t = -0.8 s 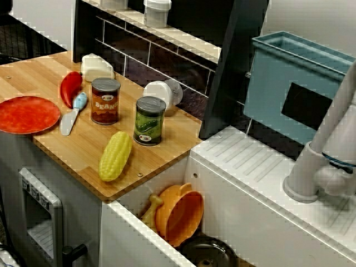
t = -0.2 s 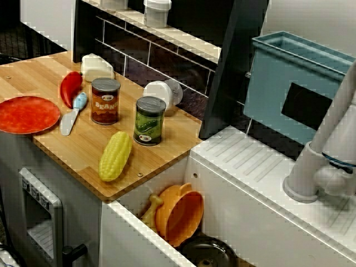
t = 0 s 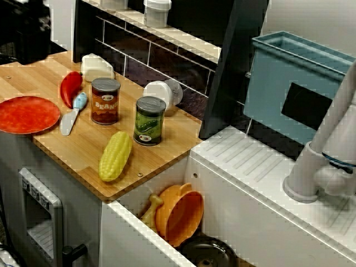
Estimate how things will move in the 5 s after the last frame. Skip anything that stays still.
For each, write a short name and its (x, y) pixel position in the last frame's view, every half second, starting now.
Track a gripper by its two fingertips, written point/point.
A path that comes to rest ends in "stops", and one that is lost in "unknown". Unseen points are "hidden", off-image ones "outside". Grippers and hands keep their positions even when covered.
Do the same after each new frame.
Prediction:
black robot gripper: (1, 46)/(29, 62) (29, 70)/(58, 88) (52, 91)/(80, 109) (61, 104)/(89, 122) (56, 107)/(83, 126) (51, 111)/(77, 131) (56, 121)/(71, 132) (62, 132)/(67, 134) (68, 140)/(73, 143) (77, 146)/(82, 148) (84, 151)/(90, 154)

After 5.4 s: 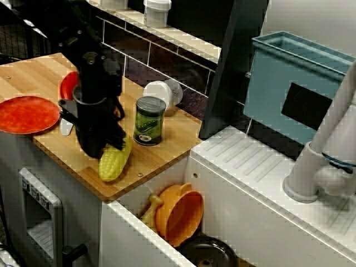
yellow toy corn cob: (115, 156) (130, 162) (146, 181) hidden hidden hidden hidden hidden hidden hidden hidden
black robot gripper: (90, 155)/(96, 158) (107, 158)/(113, 161) (112, 166)/(119, 168) (109, 172)/(116, 174) (85, 158)/(100, 165) (55, 139)/(81, 152) (36, 123)/(66, 140) (31, 113)/(58, 130) (47, 89)/(77, 100) (56, 71)/(87, 78) (56, 59)/(86, 65)

